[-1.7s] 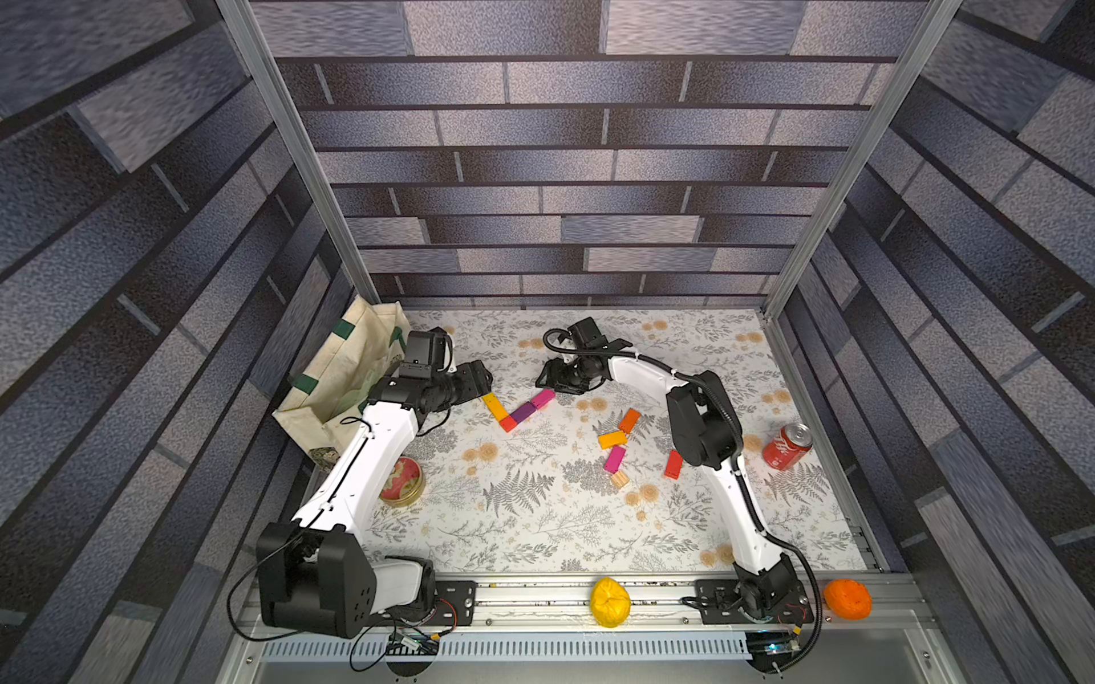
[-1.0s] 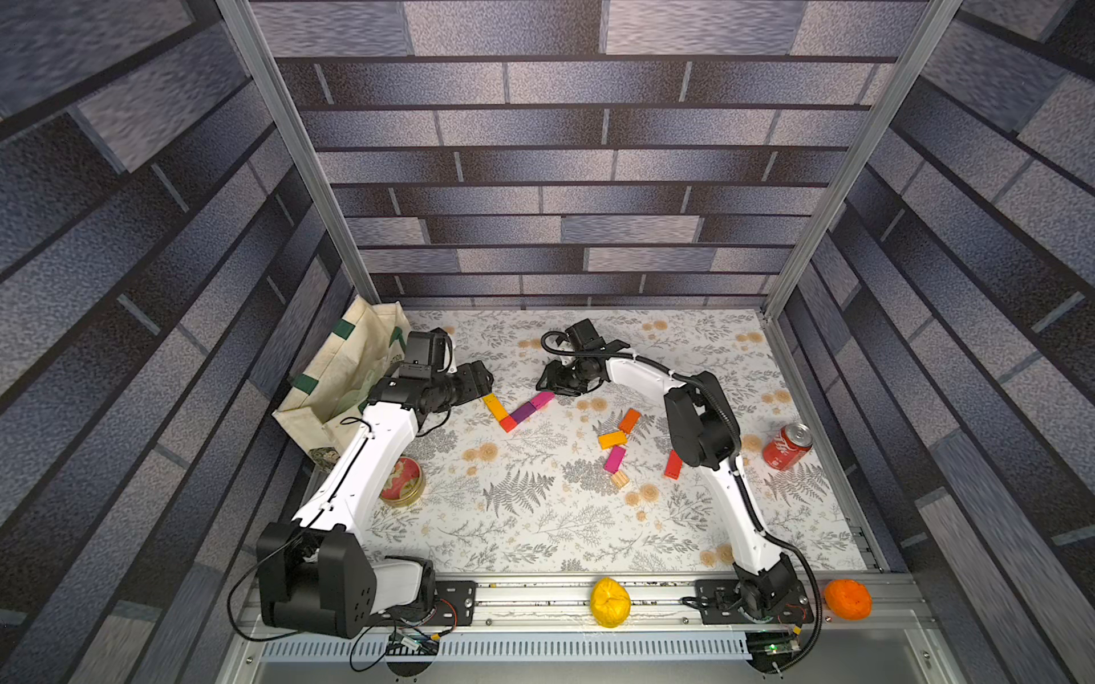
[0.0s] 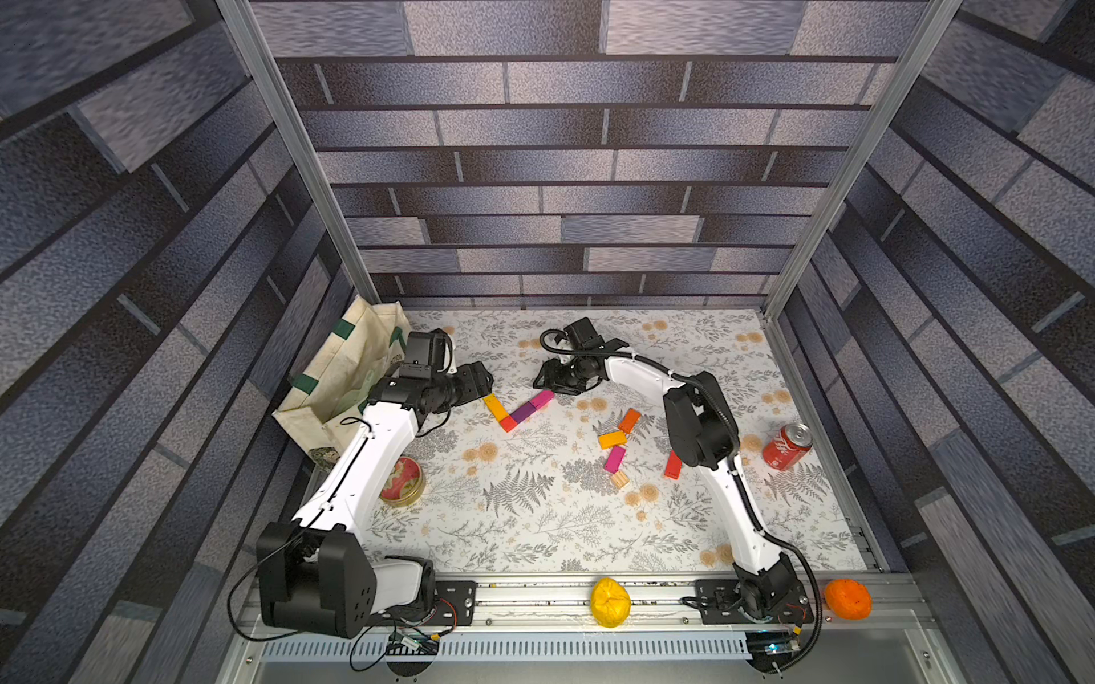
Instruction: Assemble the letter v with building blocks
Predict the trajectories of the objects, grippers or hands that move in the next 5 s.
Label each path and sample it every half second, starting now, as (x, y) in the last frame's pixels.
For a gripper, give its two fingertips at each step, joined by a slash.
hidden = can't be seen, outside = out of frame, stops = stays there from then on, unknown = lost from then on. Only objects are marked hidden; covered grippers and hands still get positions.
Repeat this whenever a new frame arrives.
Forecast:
orange block: (628, 419) (628, 419) (628, 419) (628, 419) (628, 419) (628, 419) (628, 419) (619, 413) (604, 399) (590, 386) (582, 379)
robot's left gripper: (461, 392)/(492, 380) (465, 391)/(490, 381) (495, 383)/(519, 379) (547, 377)/(570, 380) (594, 390)/(617, 399) (609, 405)/(632, 417) (616, 418)/(636, 431) (616, 419)/(633, 428) (617, 415)/(628, 419) (586, 382)/(597, 380) (581, 379)/(591, 376)
robot's right gripper: (533, 387)/(551, 391) (532, 377)/(555, 382) (555, 364)/(578, 368) (609, 370)/(636, 376) (661, 402)/(693, 413) (684, 434)/(716, 450) (687, 442)/(719, 459) (687, 444)/(719, 462) (684, 446)/(716, 463) (667, 441)/(698, 457) (656, 439)/(687, 453)

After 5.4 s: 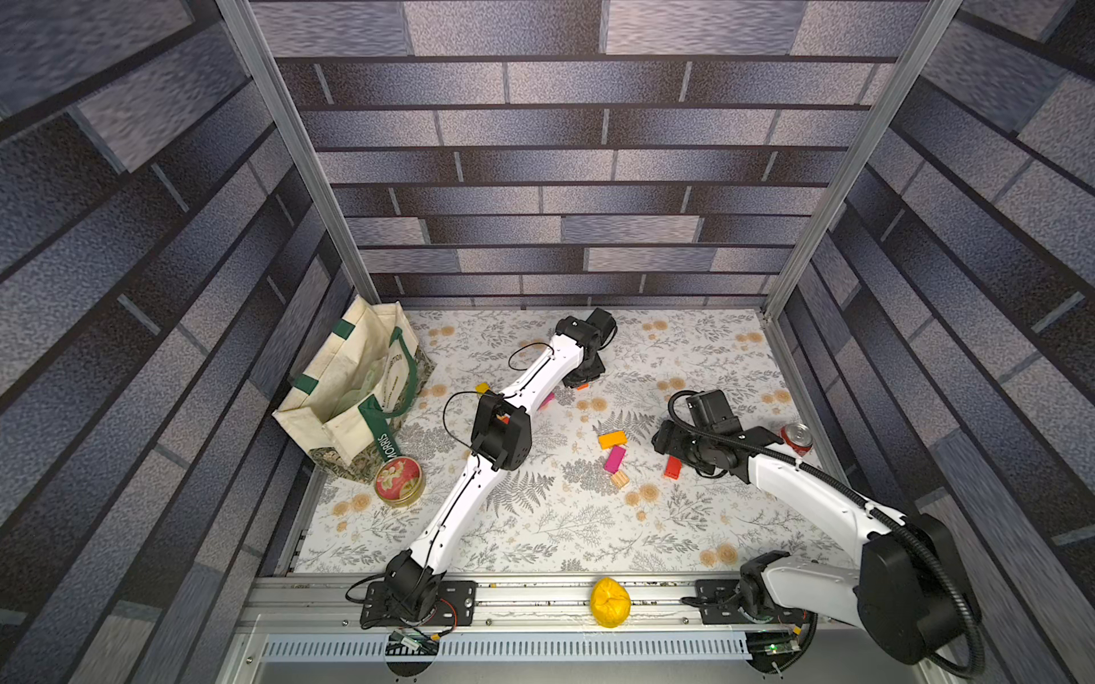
robot's left gripper: (575, 384)/(585, 380) (570, 388)/(582, 384) (570, 390)/(591, 382) (576, 386)/(602, 378) (580, 370)/(609, 362) (552, 372)/(577, 362) (520, 375)/(544, 363) (523, 378)/(546, 366) stops
robot's right gripper: (654, 439)/(685, 454) (652, 439)/(683, 453) (651, 439)/(682, 452) (651, 434)/(681, 448) (650, 435)/(679, 450) (628, 452)/(658, 464) (606, 453)/(634, 461) (606, 456)/(632, 462) (607, 459)/(629, 464) (611, 456)/(623, 458) (612, 454)/(623, 456)

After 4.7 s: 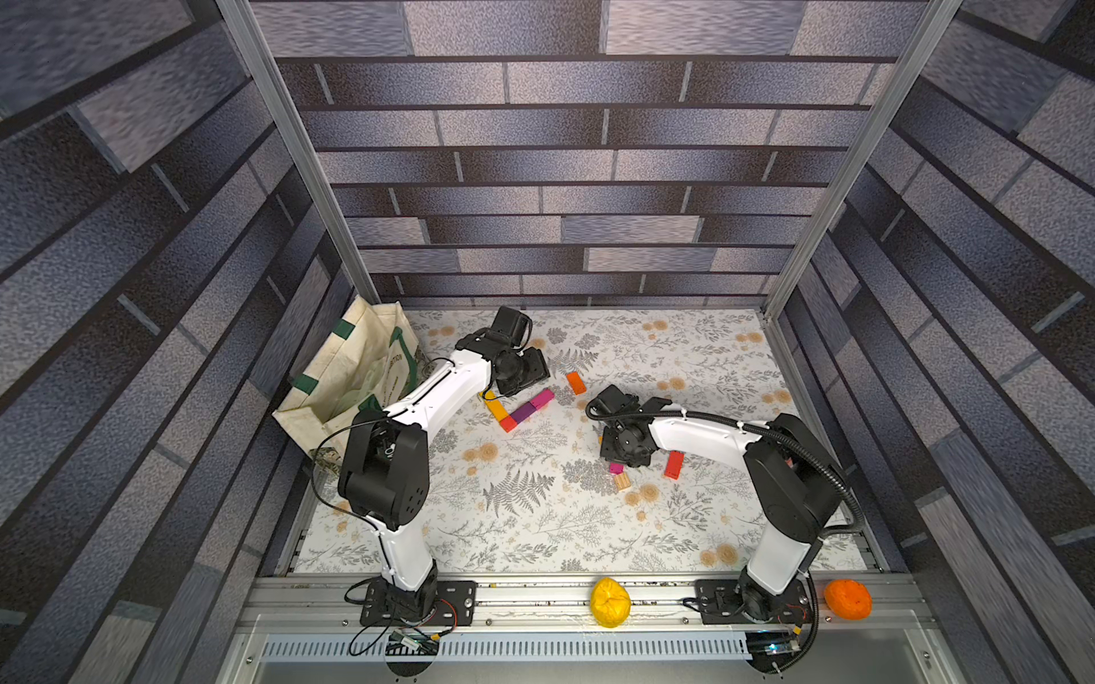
magenta block: (616, 460) (613, 450) (609, 439) (601, 429) (592, 420) (587, 412) (589, 407) (588, 403) stops
robot's left gripper: (525, 385)/(548, 373) (525, 385)/(547, 374) (525, 385)/(547, 374) (512, 390)/(534, 378) (504, 389)/(526, 377) stops
robot's right gripper: (611, 456)/(622, 458) (610, 448)/(622, 450) (598, 425)/(609, 426) (580, 410)/(590, 408) (582, 413)/(592, 410) (584, 409)/(593, 406) (584, 402)/(593, 399) (583, 400)/(592, 397) (582, 397)/(592, 394) (577, 399)/(595, 394) (569, 393)/(598, 385)

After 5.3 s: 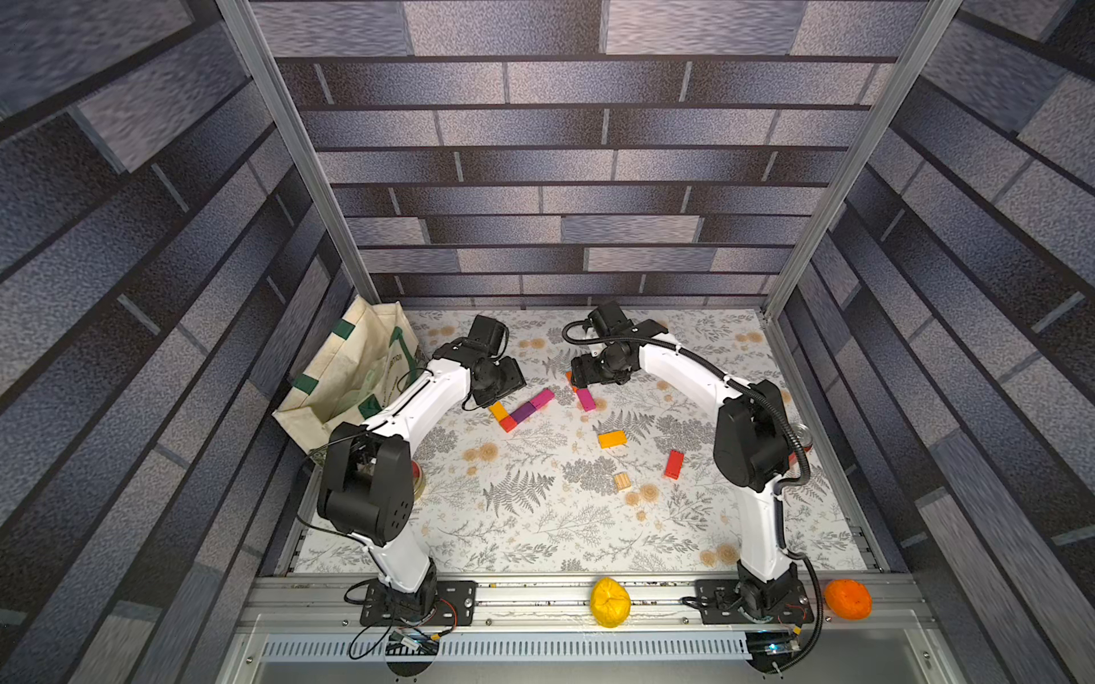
robot's right gripper: (573, 382)/(602, 377) (577, 392)/(602, 393) (576, 393)/(595, 396) (577, 394)/(590, 397) (575, 394)/(591, 397) (579, 397)/(605, 402) (600, 412)/(601, 412) (596, 417)/(596, 417) (590, 414)/(590, 414) (589, 408)/(589, 408) (588, 399)/(588, 399)

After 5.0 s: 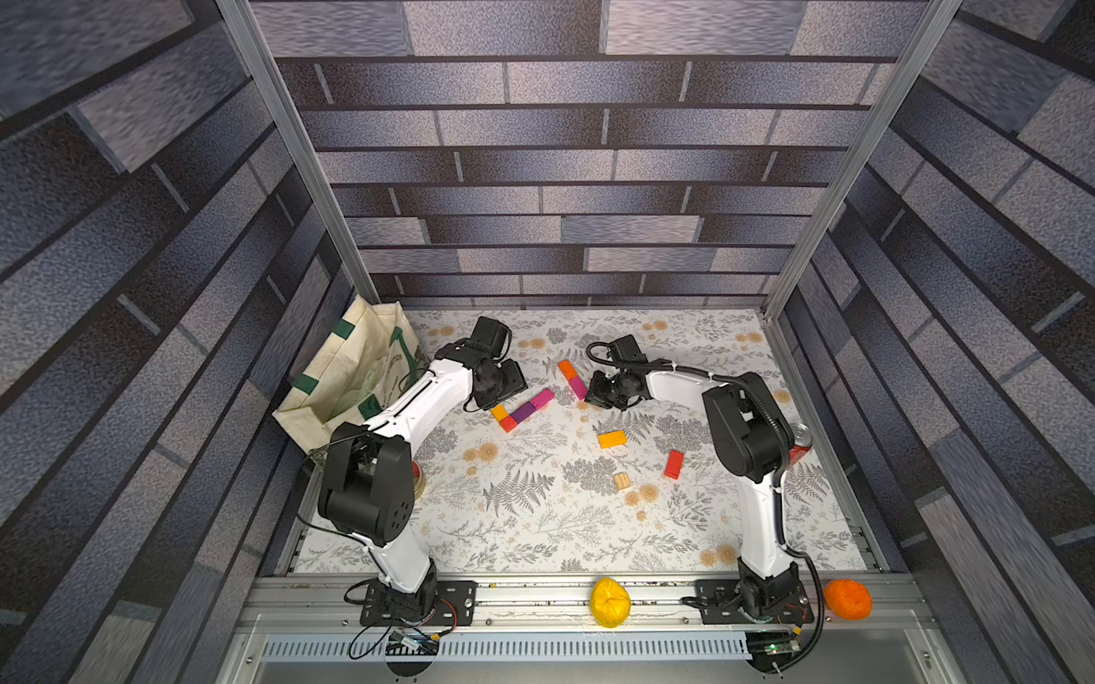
robot's right gripper: (588, 399)/(588, 399) (589, 393)/(589, 393) (601, 405)/(601, 405) (628, 411)/(636, 413) (631, 477)/(657, 480) (614, 483)/(644, 481) (613, 488)/(641, 484) (612, 490)/(635, 485) (614, 486)/(627, 483) (613, 478)/(626, 476) (595, 434)/(606, 430)

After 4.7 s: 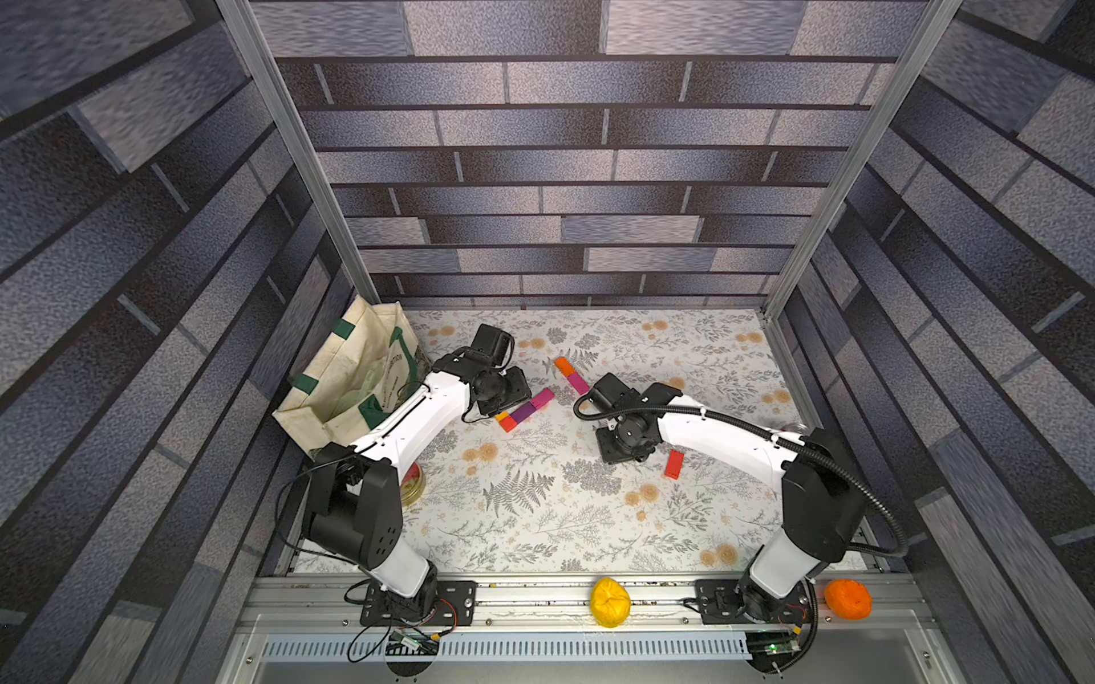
robot's right gripper: (607, 457)/(619, 454) (590, 425)/(601, 420) (590, 417)/(600, 412) (590, 416)/(599, 410) (588, 406)/(597, 401) (588, 405)/(599, 398) (584, 406)/(605, 394) (591, 391)/(621, 377) (612, 412)/(612, 412) (602, 418)/(602, 418) (598, 412)/(599, 412)

